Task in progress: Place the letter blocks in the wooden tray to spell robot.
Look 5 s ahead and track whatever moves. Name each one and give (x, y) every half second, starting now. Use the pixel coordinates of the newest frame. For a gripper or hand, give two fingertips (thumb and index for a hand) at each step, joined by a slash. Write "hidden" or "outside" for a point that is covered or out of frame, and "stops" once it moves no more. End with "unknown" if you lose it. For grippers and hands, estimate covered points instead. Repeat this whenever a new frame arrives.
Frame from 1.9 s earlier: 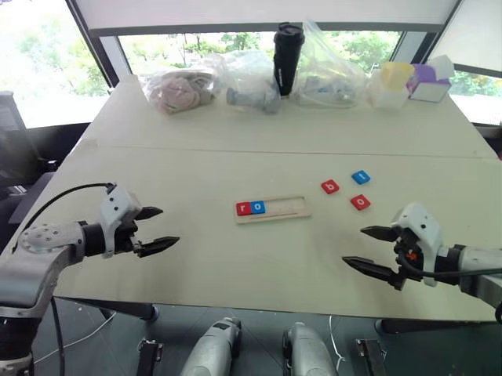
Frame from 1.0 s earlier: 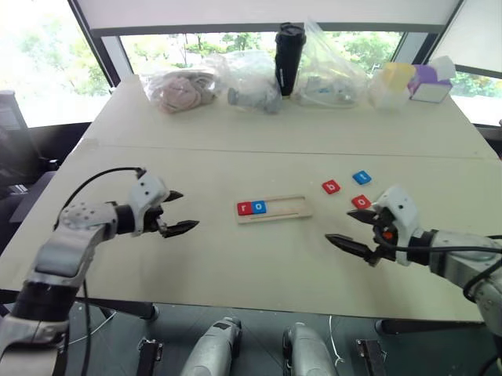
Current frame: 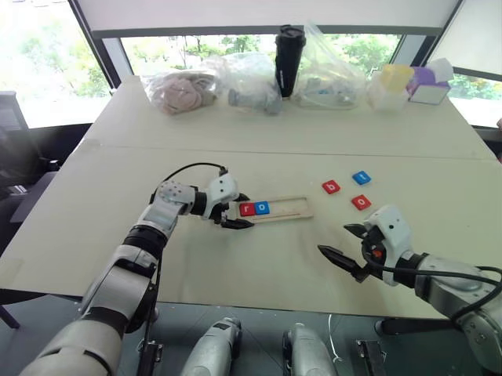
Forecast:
wooden tray: (275, 209) (266, 225) (260, 240) (259, 241) (254, 241) stops
red letter r block: (247, 209) (237, 220) (233, 233) (231, 236) (225, 236) stops
blue letter o block: (262, 208) (253, 221) (249, 235) (246, 237) (241, 237) stops
red letter b block: (331, 186) (328, 186) (329, 186) (327, 186) (321, 184) (322, 185) (323, 187) (326, 198) (331, 214) (330, 228) (328, 231)
red letter o block: (361, 202) (358, 201) (359, 202) (357, 201) hidden hidden hidden (348, 197) hidden (347, 196) (346, 196)
blue letter t block: (362, 178) (358, 177) (359, 177) (357, 176) hidden (353, 173) hidden (349, 172) (351, 173) (349, 172) (346, 172)
left gripper: (250, 199)/(255, 224) (242, 209)/(241, 236) (238, 222)/(235, 252) (230, 220)/(227, 254) (204, 201)/(211, 234) (200, 209)/(211, 241) (202, 209)/(213, 241) (206, 209)/(216, 241) (207, 209)/(217, 240) (208, 210)/(218, 242) (206, 212)/(215, 244)
right gripper: (344, 226)/(318, 246) (348, 223)/(322, 242) (347, 220)/(321, 240) (350, 212)/(323, 230) (328, 180)/(306, 190) (320, 176)/(300, 185) (324, 183)/(308, 192) (330, 195)/(316, 201) (337, 208)/(320, 214) (340, 218)/(317, 224) (341, 213)/(324, 233)

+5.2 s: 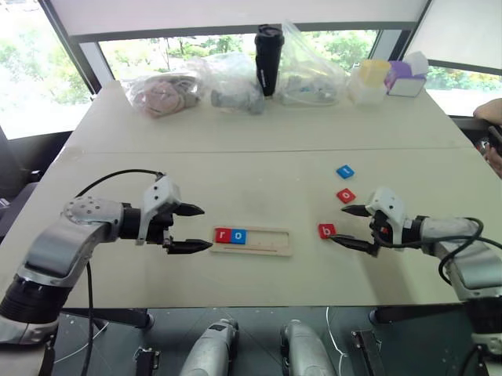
red letter b block: (327, 231) (328, 231) (325, 233) (262, 235) (259, 236) (256, 236) stops
left gripper: (205, 212)/(213, 244) (202, 212)/(211, 245) (202, 211)/(211, 244) (199, 226)/(208, 259) (201, 224)/(210, 258) (201, 223)/(212, 256) (202, 222)/(213, 255) (204, 222)/(215, 254) (205, 220)/(216, 252) stops
right gripper: (340, 209)/(328, 237) (330, 219)/(327, 251) (329, 226)/(327, 241) (267, 226)/(264, 244) (264, 228)/(261, 245) (260, 228)/(258, 246) (257, 229)/(255, 246) (295, 195)/(283, 213) (335, 167)/(313, 184) (347, 188)/(324, 197) (351, 191)/(330, 198)
human hand: (489, 146)/(486, 154) (492, 149)/(489, 155) (491, 148)/(488, 154) (500, 151)/(497, 158) (498, 151)/(495, 157) (498, 151)/(495, 157) (499, 151)/(496, 157) (500, 152)/(497, 158) (499, 152)/(496, 158) (493, 147)/(491, 154) (494, 148)/(491, 155)

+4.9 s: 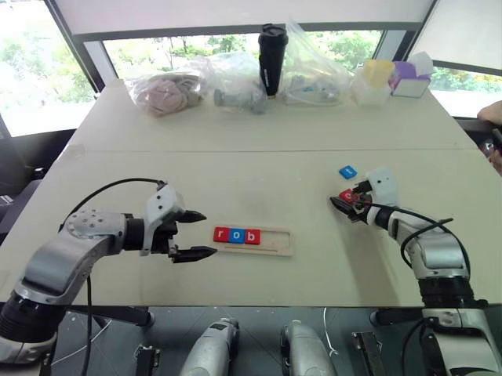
red letter o block: (348, 196) (350, 202) (345, 222) (332, 231) (332, 232) (332, 231) (331, 230) (287, 235) (267, 238) (266, 237) (262, 239)
left gripper: (207, 218)/(218, 250) (210, 214)/(220, 247) (220, 213)/(226, 247) (219, 215)/(226, 248) (219, 215)/(226, 249) (222, 215)/(228, 250) (224, 215)/(230, 251) (213, 222)/(219, 258) stops
right gripper: (351, 190)/(329, 197) (351, 197)/(335, 201) (346, 219)/(333, 220) (337, 223)/(319, 227) (343, 211)/(320, 231) (339, 218)/(323, 234) (336, 224)/(325, 237) (291, 227)/(285, 243) (271, 229)/(266, 247) (269, 229)/(265, 246) (264, 230)/(261, 250)
human hand: (493, 147)/(491, 154) (496, 149)/(493, 156) (498, 152)/(495, 158) (490, 148)/(487, 154) (491, 149)/(487, 154) (488, 149)/(484, 150) (486, 149)/(480, 146) (491, 150)/(486, 152) (491, 149)/(486, 151) (486, 146)/(480, 143) (490, 144)/(484, 149)

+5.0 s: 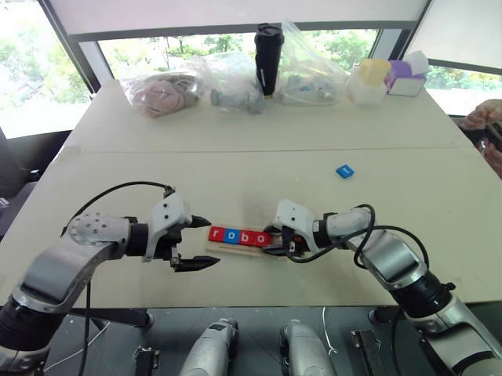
blue letter t block: (345, 172) (345, 172) (343, 172) (345, 170) (352, 170) (348, 192) (344, 214) (339, 227) (338, 226) (338, 225) (303, 230)
left gripper: (212, 224)/(220, 259) (213, 222)/(222, 257) (214, 219)/(223, 255) (213, 220)/(222, 255) (213, 219)/(223, 254) (218, 218)/(226, 253) (223, 218)/(229, 253) (225, 218)/(231, 252) (223, 216)/(229, 251) (221, 215)/(227, 250) (217, 215)/(224, 250)
right gripper: (264, 230)/(261, 250) (272, 179)/(260, 211) (339, 168)/(318, 178) (346, 164)/(329, 172) (355, 165)/(344, 171) (353, 185)/(337, 189) (352, 205)/(330, 206) (350, 206)/(327, 208) (348, 212)/(329, 218) (345, 218)/(331, 227) (307, 223)/(299, 239)
human hand: (490, 144)/(484, 149) (490, 141)/(482, 139) (492, 140)/(482, 141) (494, 143)/(485, 146) (497, 143)/(490, 139) (496, 143)/(489, 138) (495, 143)/(487, 138) (493, 142)/(485, 138) (493, 142)/(484, 137) (493, 141)/(484, 137) (498, 144)/(490, 136)

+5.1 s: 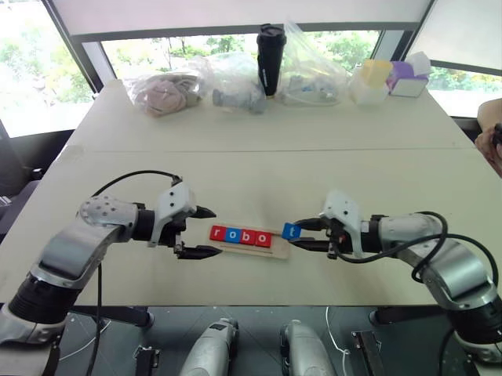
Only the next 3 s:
blue letter t block: (291, 231) (280, 241) (278, 240) (276, 240) (276, 240) (276, 242) (275, 245)
left gripper: (217, 215)/(223, 251) (217, 217)/(224, 251) (218, 218)/(225, 253) (218, 216)/(225, 252) (218, 215)/(225, 250) (212, 213)/(222, 246) (205, 210)/(217, 241)
right gripper: (294, 223)/(289, 241) (282, 232)/(278, 250) (280, 231)/(275, 249) (288, 216)/(279, 238) (300, 197)/(285, 223) (309, 194)/(291, 219) (321, 189)/(300, 212)

